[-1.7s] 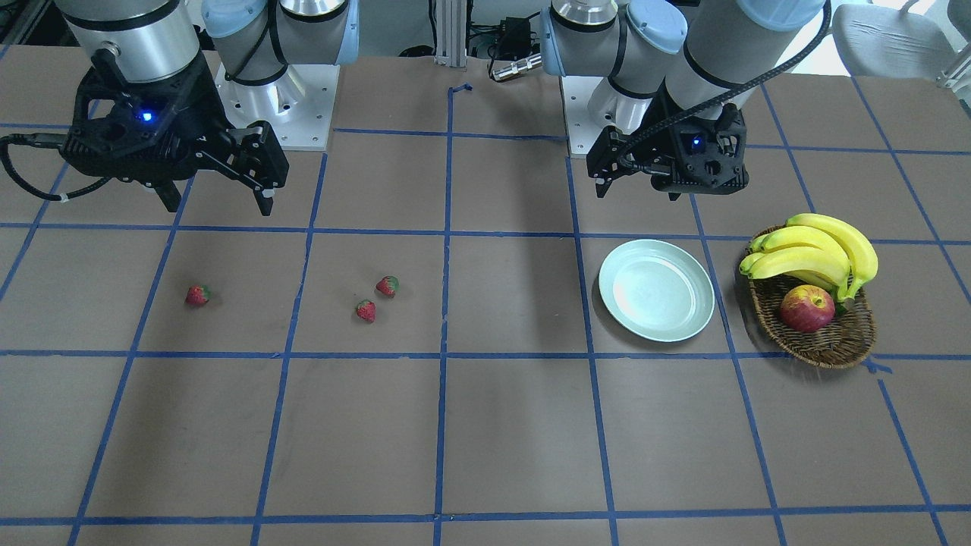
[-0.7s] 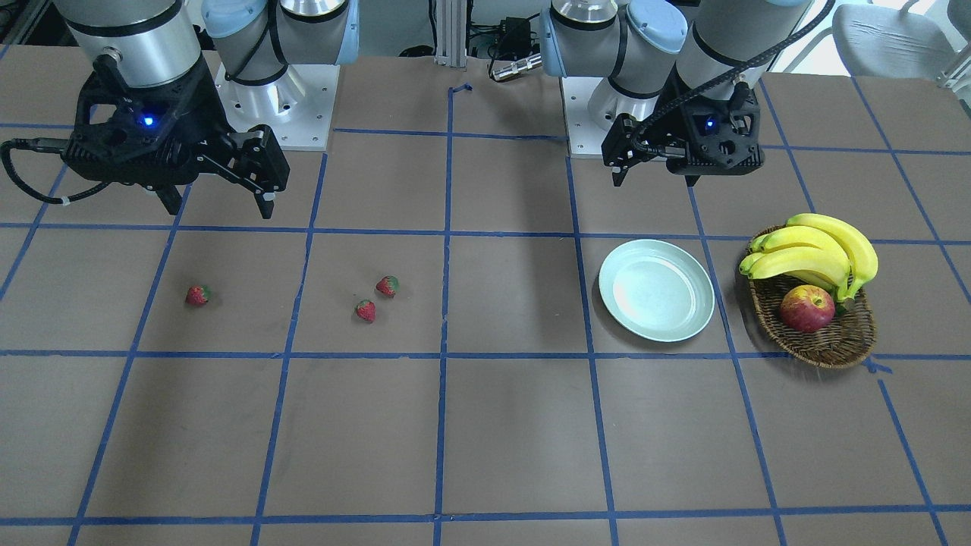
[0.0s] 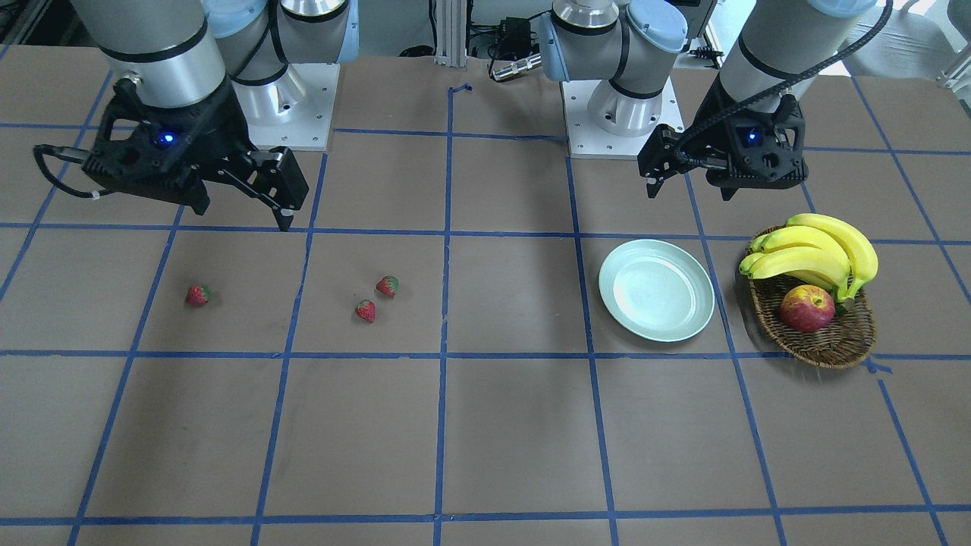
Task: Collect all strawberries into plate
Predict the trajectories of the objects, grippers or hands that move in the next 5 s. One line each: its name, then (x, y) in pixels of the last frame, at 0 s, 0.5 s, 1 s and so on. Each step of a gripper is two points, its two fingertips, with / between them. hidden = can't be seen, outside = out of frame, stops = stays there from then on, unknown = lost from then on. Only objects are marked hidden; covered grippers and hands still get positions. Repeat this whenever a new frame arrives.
red strawberry: (387, 287) (387, 287) (387, 287) (387, 287) (413, 285) (443, 283) (471, 281) (495, 284) (518, 288) (542, 291) (542, 291)
robot's left gripper: (718, 195)/(652, 193) (722, 208)/(655, 207) (722, 212)/(655, 211) (723, 210)/(655, 209) (722, 208)/(654, 207) (719, 212)/(652, 211) (719, 209)/(651, 207) (713, 209)/(646, 205) stops
robot's right gripper: (286, 224)/(210, 210) (381, 268)/(323, 240) (402, 297)/(358, 268) (400, 292)/(365, 268) (393, 287)/(376, 276) (409, 289)/(395, 280) (487, 283)/(473, 275) (555, 288)/(540, 280) (562, 288)/(528, 269) (512, 292)/(466, 265) (422, 311)/(369, 294)

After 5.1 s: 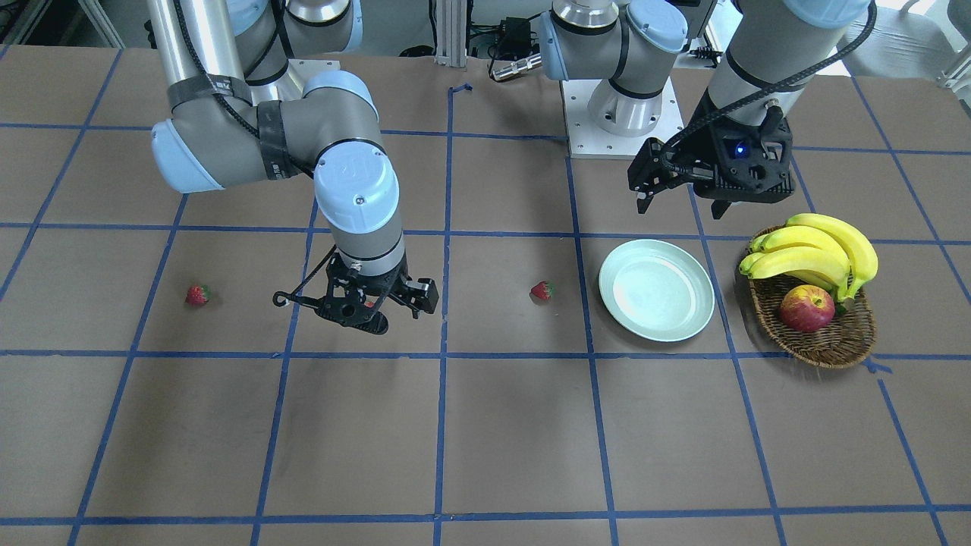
red strawberry: hidden hidden (367, 312) (373, 314) (421, 305) (481, 294) (493, 300) (506, 306) stops
robot's right gripper: (416, 310)/(363, 295) (391, 305)/(340, 299) (386, 309)/(348, 304) (383, 314)/(365, 310) (463, 297)/(447, 292) (511, 295)/(495, 290) (522, 302)/(490, 290) (464, 309)/(413, 297) (339, 307)/(283, 294) (274, 299)/(216, 288) (231, 287)/(175, 282)

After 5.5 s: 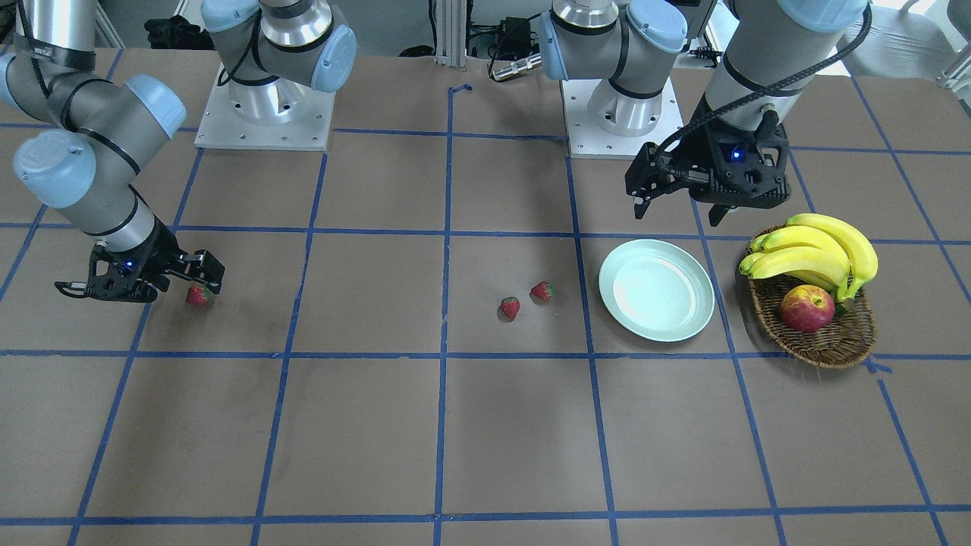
red strawberry: (199, 294) (203, 296) (226, 299) (288, 304) (350, 310) (405, 315) (453, 319) (475, 320) stops
robot's left gripper: (707, 221)/(640, 215) (704, 220)/(637, 215) (703, 220)/(637, 215) (703, 220)/(637, 214) (703, 220)/(637, 214) (703, 220)/(637, 214) (703, 219)/(637, 213) (701, 220)/(635, 215) (697, 221)/(632, 216) (659, 226)/(597, 225) (603, 242)/(550, 247)
robot's right gripper: (220, 289)/(170, 287) (225, 292)/(192, 291) (221, 296)/(202, 295) (231, 300)/(213, 298) (324, 307)/(307, 302) (445, 315)/(428, 309) (486, 318)/(469, 311) (495, 320)/(454, 303) (412, 323)/(359, 307) (285, 309)/(225, 292) (265, 258)/(189, 243)

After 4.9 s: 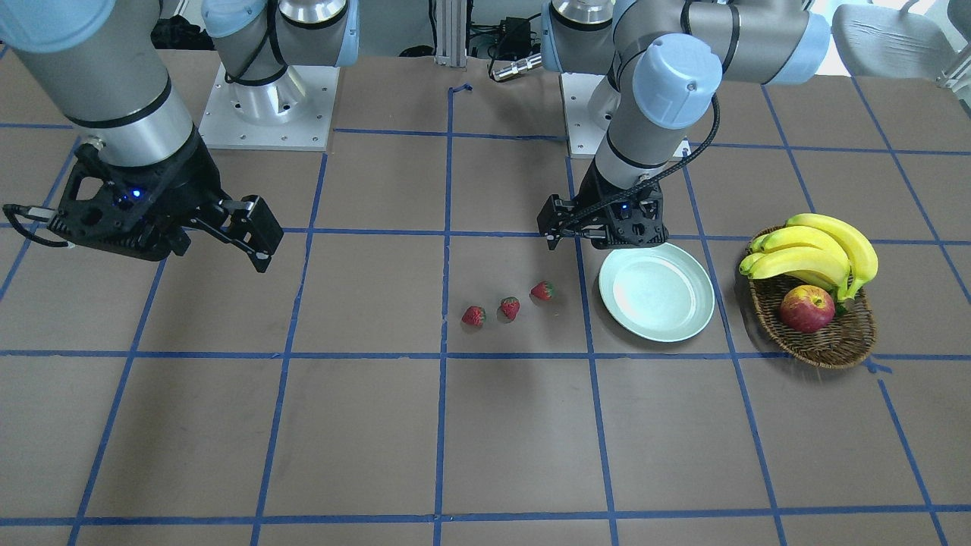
red strawberry: (542, 291) (542, 291) (542, 291) (541, 292) (539, 294) (566, 293) (618, 291) (671, 288) (674, 284) (675, 281) hidden
robot's left gripper: (610, 240)/(555, 243) (590, 250)/(540, 258) (578, 263)/(531, 270) (569, 279)/(528, 285) (552, 285)/(531, 288) (560, 293)/(543, 295) (644, 295)/(625, 297) (677, 282)/(660, 284) (693, 276)/(652, 280) (675, 279)/(626, 283) (606, 282)/(555, 289)
robot's right gripper: (263, 266)/(190, 250) (268, 227)/(187, 215) (280, 219)/(197, 212) (278, 213)/(192, 205) (276, 216)/(189, 208) stops

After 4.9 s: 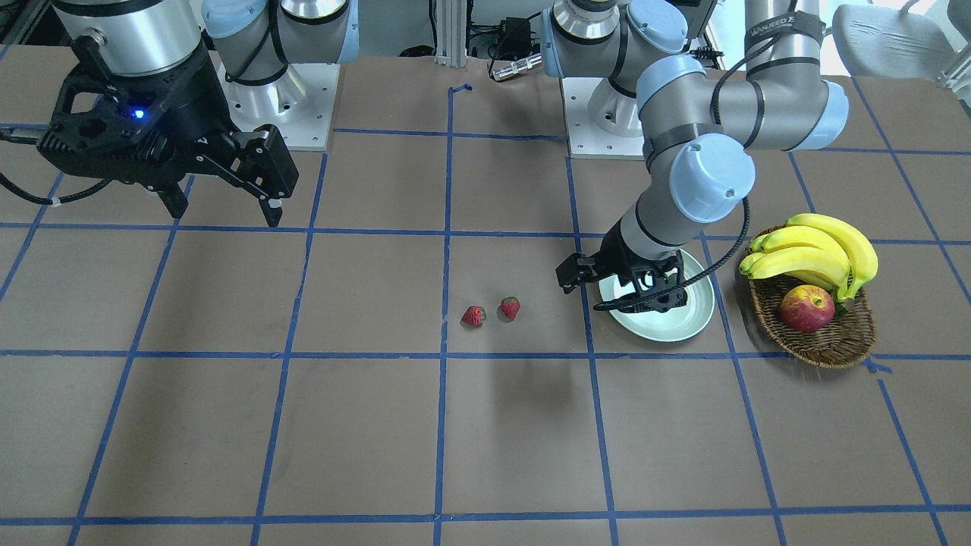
red strawberry: (510, 308) (510, 308) (510, 308) (510, 308) (514, 309) hidden hidden (669, 312) (670, 309) stops
robot's left gripper: (619, 279)/(569, 287) (569, 288)/(517, 293) (551, 294)/(502, 298) (542, 297)/(495, 300) (526, 300)/(499, 302) (537, 312)/(520, 314) (639, 314)/(621, 314) (685, 296)/(664, 296) (694, 293)/(644, 293) (625, 293)/(570, 291) (555, 292)/(499, 288)

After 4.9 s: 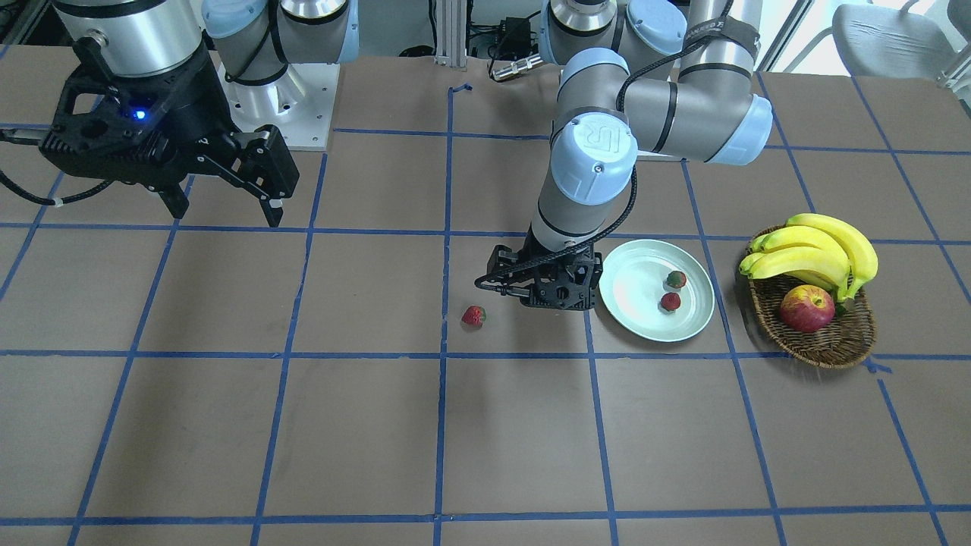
red strawberry: (473, 317) (473, 317) (473, 317) hidden hidden hidden hidden hidden (659, 326) (649, 325) (648, 325)
robot's left gripper: (564, 293)/(507, 289) (527, 303)/(472, 297) (512, 315)/(461, 308) (503, 315)/(457, 309) (490, 320)/(471, 317) (567, 326)/(548, 323) (647, 320)/(628, 316) (670, 306)/(642, 298) (695, 300)/(643, 287) (733, 254)/(670, 243) (715, 207)/(646, 195)

